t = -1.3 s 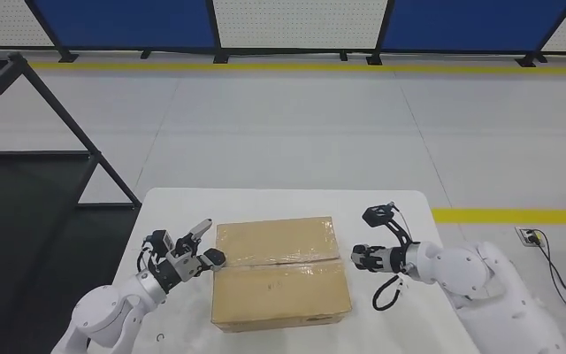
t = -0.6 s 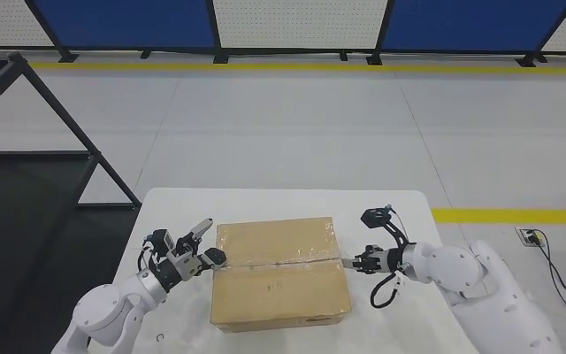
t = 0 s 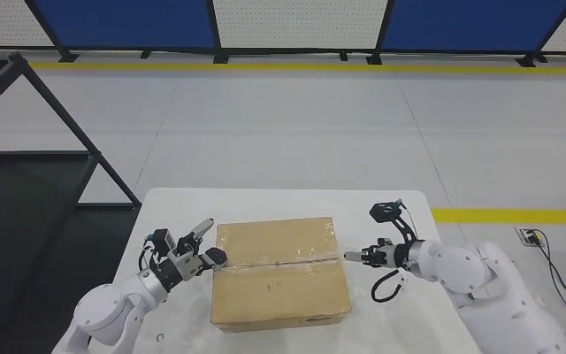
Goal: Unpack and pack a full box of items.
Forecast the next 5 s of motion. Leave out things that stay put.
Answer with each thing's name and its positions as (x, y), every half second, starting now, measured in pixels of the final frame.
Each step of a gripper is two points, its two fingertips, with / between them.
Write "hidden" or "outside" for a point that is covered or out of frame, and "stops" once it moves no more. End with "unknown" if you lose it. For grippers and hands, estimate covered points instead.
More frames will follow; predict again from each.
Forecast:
robot's left gripper: (223, 256)/(210, 218) (223, 254)/(208, 216) (212, 245)/(188, 210) (225, 262)/(202, 224) (229, 256)/(218, 227) (231, 244)/(231, 243) (235, 252)/(235, 251) (239, 253)/(239, 253) stops
robot's right gripper: (345, 256)/(383, 248) (339, 239)/(364, 231) (333, 243)/(333, 242) (299, 247)/(300, 247) (274, 253)/(275, 253) (258, 256)/(259, 256) (264, 259)/(264, 259) (269, 259)/(269, 259) (289, 255)/(289, 255) (320, 250)/(320, 250) (347, 253)/(347, 253)

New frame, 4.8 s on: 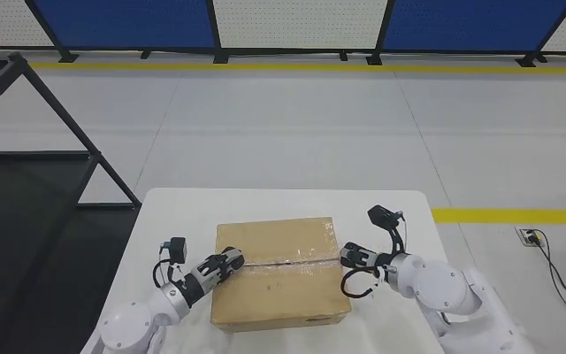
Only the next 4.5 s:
robot's left gripper: (241, 250)/(241, 250) (242, 250)/(242, 249) (239, 248)/(239, 247) (209, 238)/(209, 237) (197, 241)/(197, 241) (190, 246)/(190, 246) (185, 249)/(185, 248) (191, 247)/(190, 244) (196, 245)/(195, 243) (199, 244)/(199, 243)
robot's right gripper: (341, 251)/(342, 251) (341, 255)/(341, 256) (346, 242)/(346, 242) (308, 255)/(309, 255) (276, 259)/(277, 259) (244, 264)/(244, 264) (223, 266)/(224, 266) (239, 262)/(240, 262) (286, 255)/(287, 255) (347, 247)/(347, 247)

